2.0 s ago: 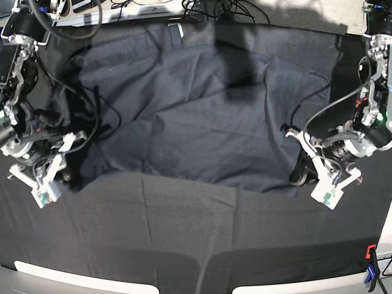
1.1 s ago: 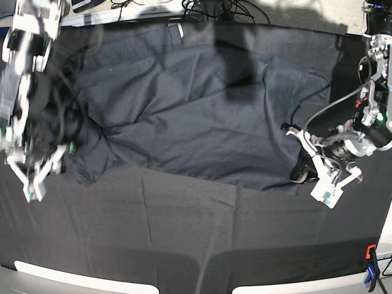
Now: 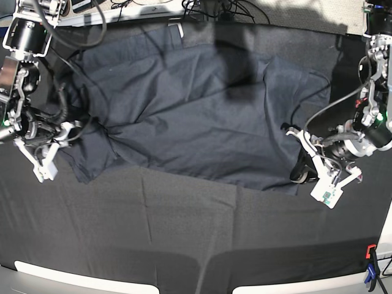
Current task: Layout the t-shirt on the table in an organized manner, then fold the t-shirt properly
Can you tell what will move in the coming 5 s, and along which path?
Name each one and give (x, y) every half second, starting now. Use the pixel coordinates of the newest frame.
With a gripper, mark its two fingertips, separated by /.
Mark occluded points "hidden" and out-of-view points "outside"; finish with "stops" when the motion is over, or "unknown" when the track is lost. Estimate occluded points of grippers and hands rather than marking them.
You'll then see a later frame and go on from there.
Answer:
robot's right gripper: (73, 141)/(63, 145) (21, 145)/(12, 143) (20, 143)/(11, 141) (20, 143)/(12, 141) (45, 121)/(37, 119) (35, 120)/(26, 117) (49, 127)/(41, 124) (53, 123)/(45, 120) (36, 121)/(29, 115) (67, 140)/(59, 137) (60, 150)/(55, 146)

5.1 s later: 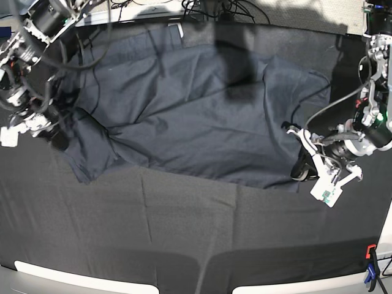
dark navy t-shirt: (188, 112) (188, 112) (188, 112) (188, 112) (189, 112) (190, 112) (190, 112) (190, 112) (190, 112) (189, 113) (188, 120)
robot's right gripper: (63, 148)/(58, 145) (44, 117)/(40, 112) (54, 112)/(50, 107) (59, 130)/(54, 125) (80, 135)/(75, 131) (82, 129)/(75, 125) (64, 135)/(54, 133) (58, 134)/(46, 133) (73, 137)/(60, 141) (77, 132)/(77, 132) (77, 159)/(76, 160)

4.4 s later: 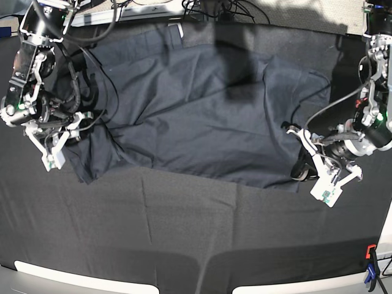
dark navy t-shirt: (190, 112) (188, 119) (186, 125) (184, 129) (190, 150) (189, 156) (190, 154) (189, 158) (190, 159) (192, 151) (195, 153)
robot's left gripper: (294, 175)/(294, 174) (294, 175)/(294, 174) (294, 207)/(293, 206) (300, 211)/(299, 211) (322, 234)/(322, 234) (314, 237)/(314, 237) (323, 229)/(322, 229) (316, 257)/(316, 257) (320, 256)/(319, 256) (320, 254)/(319, 254) (326, 261)/(325, 261)
robot's right gripper: (82, 133)/(71, 136) (79, 153)/(79, 153) (70, 191)/(70, 192) (87, 237)/(86, 237) (99, 276)/(98, 276) outside (101, 281)/(101, 281) (92, 283)/(92, 283) outside outside outside

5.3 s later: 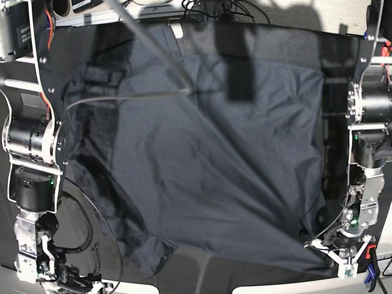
robot's left gripper: (330, 264)/(327, 264) (344, 270)/(332, 270) (342, 283)/(330, 283) (322, 258)/(312, 257) (318, 216)/(308, 211) (308, 142)/(297, 133) (368, 120)/(357, 120) (341, 105)/(330, 105) (335, 111)/(324, 110) (336, 107)/(325, 106) (331, 101)/(320, 99)
robot's right gripper: outside (105, 293)/outside (105, 293)/(91, 293) (120, 278)/(107, 280) (140, 223)/(126, 230) (141, 140)/(126, 154) (106, 109)/(89, 120) stops

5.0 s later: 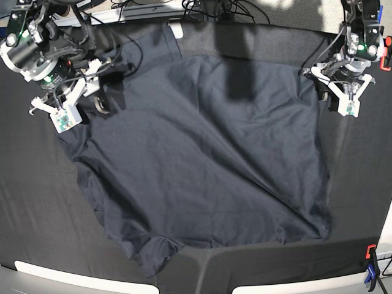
dark navy t-shirt: (194, 148) (198, 148) (202, 148) (202, 148) (202, 148) (202, 148) (202, 148) (202, 148) (202, 149) (202, 149) (200, 145)
robot's left gripper: (331, 101)/(320, 99) (349, 98)/(349, 98) (363, 93)/(362, 93) (363, 95)/(363, 95) stops
robot's right gripper: (107, 109)/(90, 120) (107, 109)/(90, 120) (124, 93)/(108, 105) (168, 27)/(159, 43) (177, 23)/(173, 36) (171, 23)/(163, 36) (179, 28)/(170, 41) (174, 26)/(165, 39) (153, 43)/(144, 54) (144, 51)/(144, 51) (124, 22)/(124, 22)

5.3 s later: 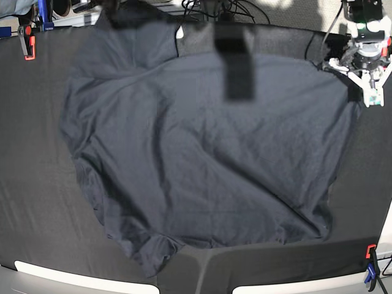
dark navy t-shirt: (198, 140) (201, 147) (204, 154) (206, 161) (204, 168) (203, 173) (205, 176) (206, 177) stops
robot's left gripper: (362, 90)/(362, 90) (362, 90)/(362, 90) (358, 108)/(358, 108) (348, 124)/(348, 124) (355, 158)/(354, 158) (353, 152)/(352, 153) (357, 158)/(357, 158) (348, 169)/(347, 170) (350, 169)/(345, 170) (352, 175)/(346, 176) (356, 187)/(350, 188)
robot's right gripper: (114, 8)/(113, 9) outside (124, 85)/(124, 86) (122, 137)/(122, 137) (132, 175)/(132, 176) (118, 191)/(118, 192) (94, 180)/(94, 180) (106, 187)/(105, 188) (101, 190)/(100, 190) (103, 201)/(102, 201) (102, 206)/(101, 206)

